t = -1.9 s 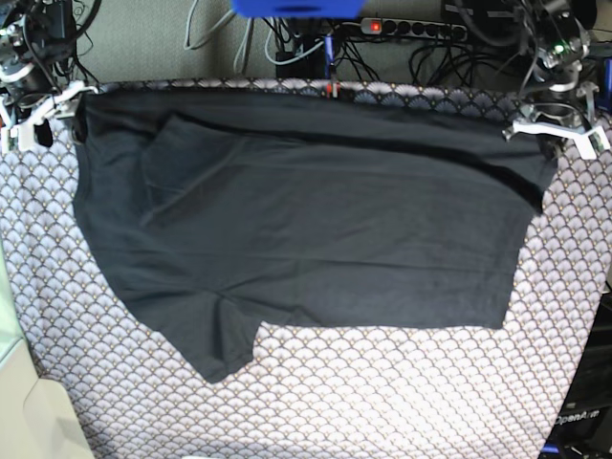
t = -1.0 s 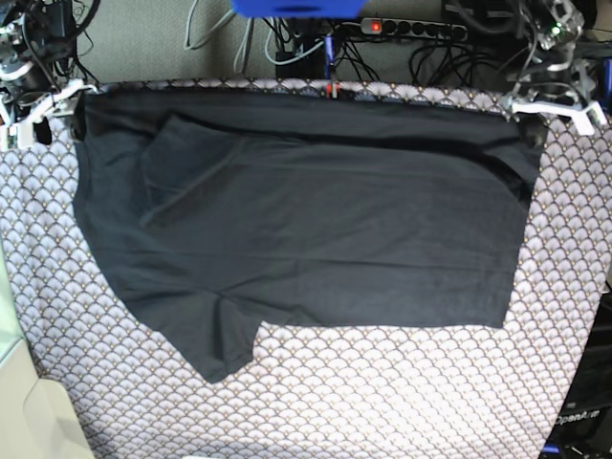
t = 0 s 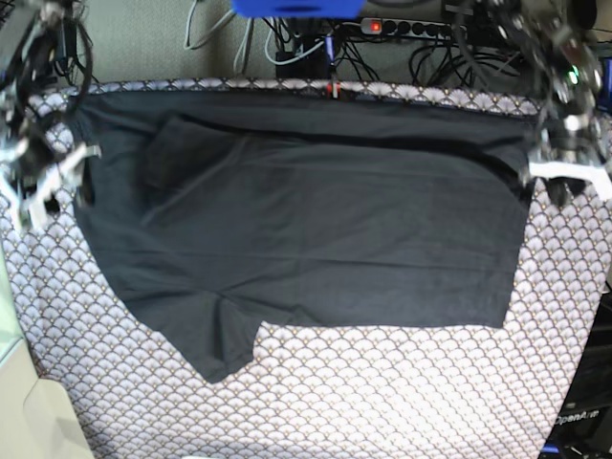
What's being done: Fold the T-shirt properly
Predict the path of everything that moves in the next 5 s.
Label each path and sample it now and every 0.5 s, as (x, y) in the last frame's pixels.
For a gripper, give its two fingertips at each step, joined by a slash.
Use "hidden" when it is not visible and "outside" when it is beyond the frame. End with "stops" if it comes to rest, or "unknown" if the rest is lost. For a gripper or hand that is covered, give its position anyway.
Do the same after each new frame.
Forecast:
robot's left gripper: (571, 199)/(555, 209) (547, 272)/(531, 280) (528, 300)/(495, 311) (528, 283)/(495, 293) (527, 283)/(495, 293) (530, 309)/(497, 320) (505, 294)/(474, 306) (519, 310)/(489, 324) (502, 308)/(472, 320) (508, 302)/(478, 314) (515, 298)/(486, 311)
robot's right gripper: (92, 201)/(62, 209) (104, 276)/(77, 283) (140, 306)/(116, 308) (144, 294)/(121, 294) (140, 290)/(124, 290) (134, 289)/(131, 289) (118, 304)/(116, 304) (134, 286)/(131, 286) stops

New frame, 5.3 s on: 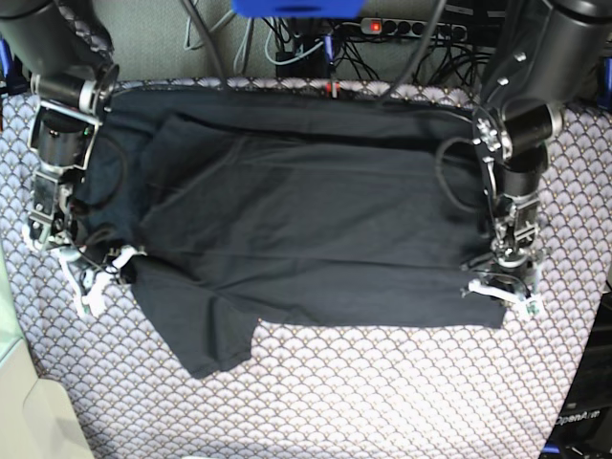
dark grey T-shirt: (295, 216) (295, 215) (295, 211) (295, 197) (300, 177) (304, 159) (299, 151) (291, 146) (290, 142) stops
robot's left gripper: (507, 298)/(496, 303) (496, 302)/(495, 302) (497, 292)/(496, 293) (513, 274)/(511, 275) (556, 259)/(554, 259) (568, 223)/(566, 223) (558, 186)/(556, 186) (544, 161)/(542, 161) (540, 156)/(539, 157) (552, 150)/(528, 157) (552, 149)/(528, 156)
robot's right gripper: (135, 279)/(132, 279) (126, 282)/(123, 282) (129, 265)/(126, 265) (125, 231)/(121, 233) (89, 214)/(85, 215) (103, 161)/(99, 162) (115, 130)/(111, 131) (124, 107)/(120, 108) (111, 97)/(108, 98) (111, 97)/(108, 98) (111, 88)/(97, 90)

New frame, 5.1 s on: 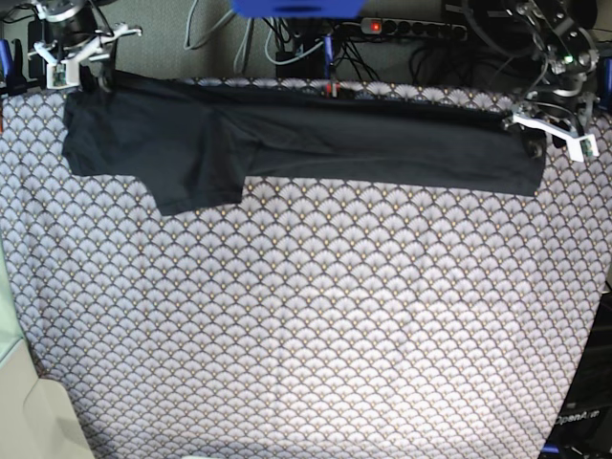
robot's right gripper: (113, 88)/(95, 91) (104, 87)/(85, 89) (111, 89)/(82, 93) (86, 107)/(57, 106) (102, 154)/(69, 157) (139, 206)/(106, 213) (174, 193)/(143, 201) (177, 198)/(147, 204) (163, 195)/(161, 195) (145, 203)/(143, 204) (134, 158)/(133, 158)

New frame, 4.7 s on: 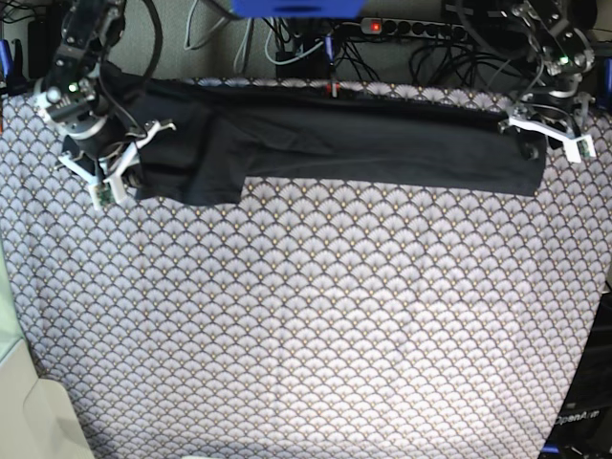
robot's left gripper: (548, 151)/(524, 158) (549, 153)/(525, 160) (553, 154)/(529, 161) (566, 148)/(542, 154) (583, 135)/(559, 141) (592, 138)/(569, 145) (572, 151)/(539, 159) (572, 152)/(539, 162) (548, 165)/(516, 173) (539, 155)/(509, 165) (524, 152)/(518, 154)
robot's right gripper: (143, 183)/(141, 183) (100, 159)/(98, 159) (88, 126)/(86, 126) (103, 115)/(101, 115) (116, 105)/(88, 111) (88, 125)/(67, 128) (102, 125)/(94, 126) (105, 125)/(97, 127) (109, 127)/(101, 128) stops

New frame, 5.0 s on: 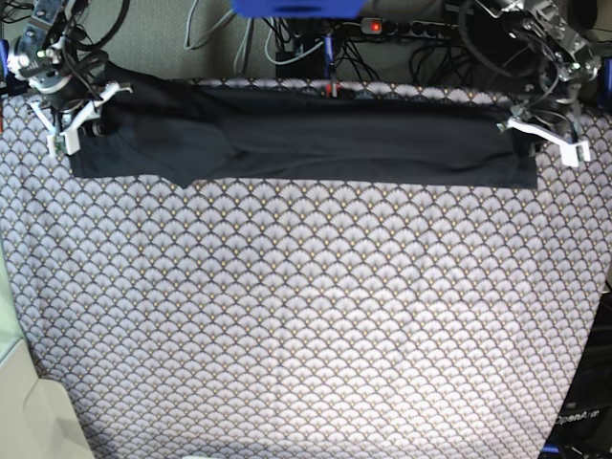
dark grey T-shirt: (295, 135) (292, 136) (265, 133) (245, 135) (239, 133) (232, 132) stops
robot's left gripper: (524, 152)/(518, 154) (509, 173)/(503, 173) (428, 161)/(422, 158) (332, 189)/(326, 185) (303, 165)/(298, 161) (274, 142)/(269, 137) (259, 153)/(254, 149) (274, 158)/(244, 132) (293, 167)/(265, 140) (282, 152)/(281, 151) (259, 147)/(258, 146)

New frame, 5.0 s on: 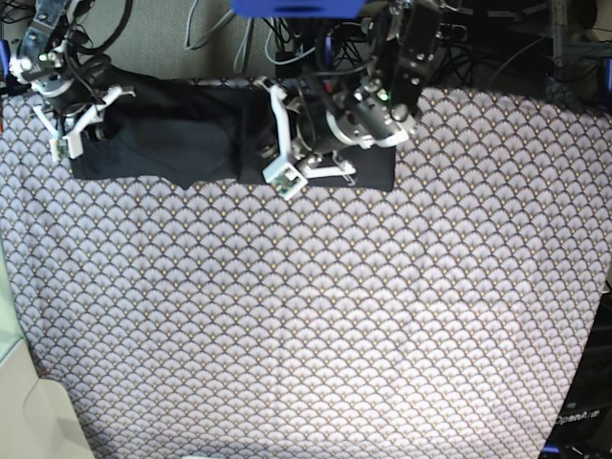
robot's left gripper: (259, 147)/(258, 146) (323, 133)/(322, 132) (353, 138)/(352, 138) (347, 134)/(347, 133) (346, 133)/(346, 133) (347, 134)/(347, 133) (347, 134)/(347, 133) (347, 134)/(347, 133) (348, 135)/(347, 135) (345, 172)/(344, 171) (393, 168)/(393, 168)
robot's right gripper: (113, 134)/(105, 136) (116, 135)/(108, 136) (116, 135)/(108, 136) (115, 135)/(107, 137) (117, 137)/(88, 145) (89, 148)/(59, 153) (86, 145)/(60, 147) (89, 140)/(64, 141) (109, 141)/(84, 143) (110, 144)/(101, 145) (102, 139)/(98, 140)

